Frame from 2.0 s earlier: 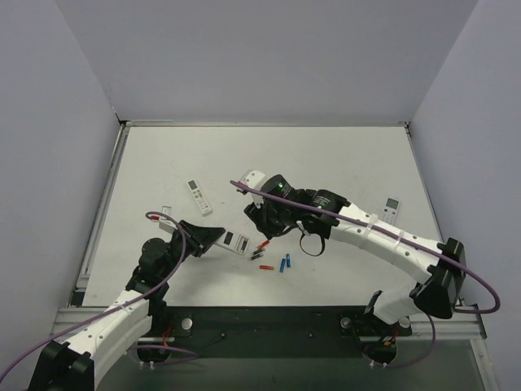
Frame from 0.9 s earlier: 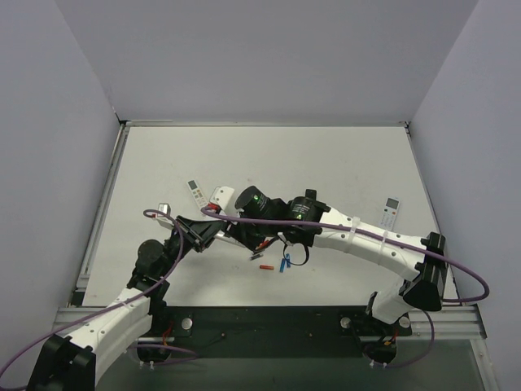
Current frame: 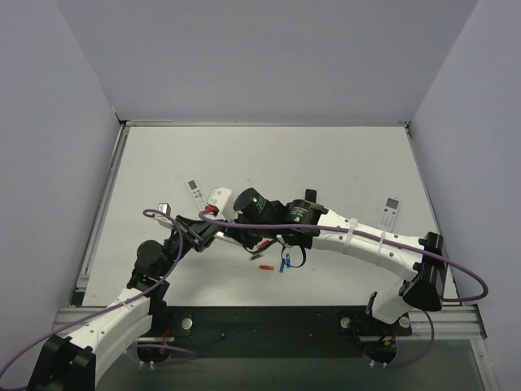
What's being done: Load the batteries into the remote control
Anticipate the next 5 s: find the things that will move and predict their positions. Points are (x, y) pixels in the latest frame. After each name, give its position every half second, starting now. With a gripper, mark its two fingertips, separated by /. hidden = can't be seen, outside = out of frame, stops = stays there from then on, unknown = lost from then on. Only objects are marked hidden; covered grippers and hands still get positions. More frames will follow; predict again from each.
robot's right gripper: (238, 235)/(242, 225) (237, 237)/(243, 224) (236, 240)/(244, 224) (245, 225)/(248, 220) (239, 229)/(240, 227) (241, 231)/(241, 230) (239, 225)/(242, 220) (253, 227)/(258, 217) (249, 250)/(254, 238) (248, 248)/(251, 242) (249, 242)/(249, 241)

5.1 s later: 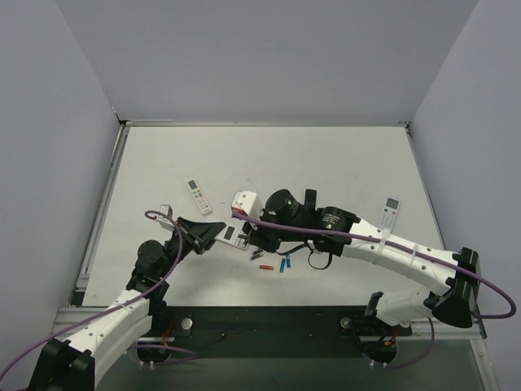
black battery: (243, 238) (248, 242) (250, 246) (250, 248) (250, 249) (249, 249) (248, 244) (247, 240) stops
robot's left gripper: (225, 226)/(224, 223) (229, 226)/(229, 224) (233, 225)/(233, 223) (234, 226)/(234, 224) (236, 227)/(236, 225) (235, 226)/(234, 224) (230, 224)/(230, 223) (227, 224)/(226, 221) stops
robot's right gripper: (249, 241)/(250, 239) (257, 242)/(257, 241) (258, 248)/(258, 247) (258, 247)/(258, 245) (256, 246)/(256, 244) (255, 249)/(256, 239) (251, 238)/(257, 218) (251, 231)/(256, 224) (246, 227)/(248, 224) (246, 228)/(247, 226) (246, 231)/(246, 230)

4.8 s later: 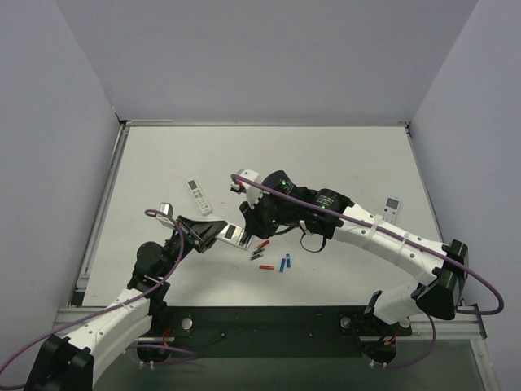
white remote with battery compartment: (229, 233) (229, 234) (227, 235) (226, 236) (227, 241) (225, 244) (223, 248) (221, 253) (220, 256) (218, 259) (216, 263)
black battery: (246, 239) (246, 241) (243, 244) hidden (243, 248) (240, 251) (237, 256) (235, 262) (233, 264) (232, 266) (231, 268)
robot's left gripper: (226, 223)/(225, 221) (226, 225)/(225, 222) (225, 226)/(224, 223) (223, 225)/(223, 223) (222, 232)/(224, 230) (220, 236)/(222, 234) (219, 240)/(221, 237) (216, 247)/(219, 244) (215, 250)/(218, 246) (206, 259)/(217, 247) (192, 268)/(207, 248)
robot's right gripper: (246, 230)/(247, 229) (245, 233)/(245, 233) (243, 237)/(243, 237) (240, 240)/(241, 240) (243, 234)/(254, 217) (271, 226)/(283, 208) (271, 220)/(279, 203) (272, 221)/(277, 208) (270, 222)/(273, 211) (271, 222)/(273, 213) (273, 225)/(277, 216)

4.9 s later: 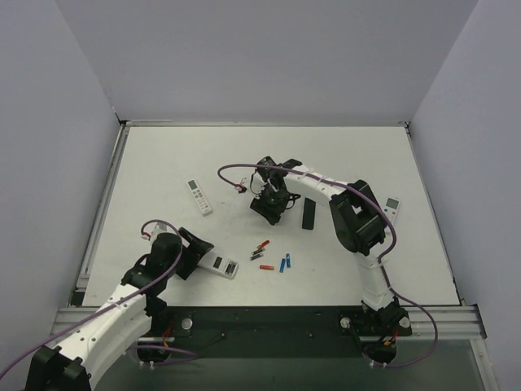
robot's left gripper: (198, 263)/(212, 246) (181, 263)/(198, 244) (183, 257)/(204, 244) (185, 257)/(206, 244) (188, 259)/(207, 247) (195, 259)/(209, 249) stops
robot's right gripper: (272, 223)/(276, 215) (275, 227)/(280, 218) (277, 228)/(281, 215) (279, 229)/(282, 221) (254, 242)/(259, 233) (238, 269)/(243, 259) (237, 273)/(242, 264) (240, 277)/(246, 267) stops

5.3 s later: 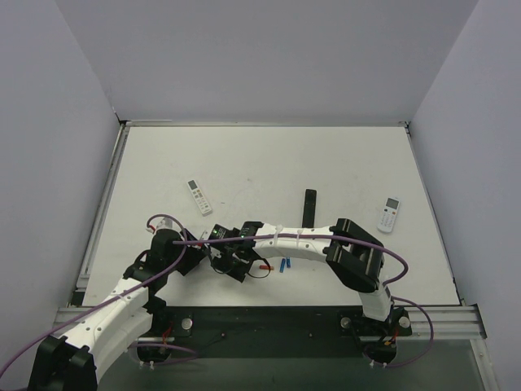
robot's right gripper: (239, 278)/(243, 268) (241, 278)/(246, 268) (241, 278)/(246, 268) (241, 277)/(246, 267) (240, 277)/(244, 267) (240, 278)/(245, 268) (240, 280)/(246, 271) (239, 282)/(245, 273) (238, 286)/(245, 273) (235, 287)/(244, 272) (230, 288)/(242, 266)

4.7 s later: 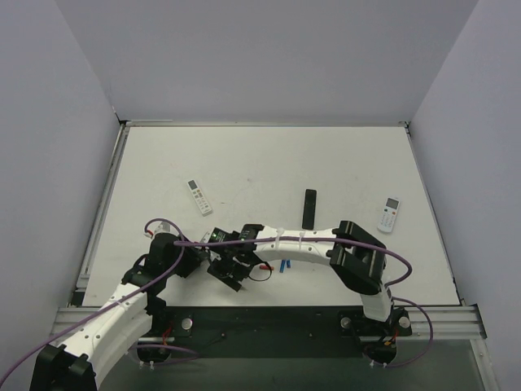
robot's left gripper: (200, 263)/(209, 254) (198, 264)/(210, 251) (187, 262)/(202, 248) (181, 260)/(197, 246) (183, 261)/(199, 248) (181, 261)/(197, 247) (181, 261)/(197, 248) (181, 261)/(197, 248) (185, 261)/(202, 248) stops
robot's right gripper: (235, 287)/(245, 270) (228, 286)/(238, 265) (232, 283)/(237, 271) (232, 278)/(237, 266) (232, 272)/(243, 254) (244, 290)/(256, 275) (246, 290)/(258, 277) (247, 287)/(255, 278) (247, 279)/(252, 269) (243, 277)/(246, 266) (241, 275)/(244, 264)

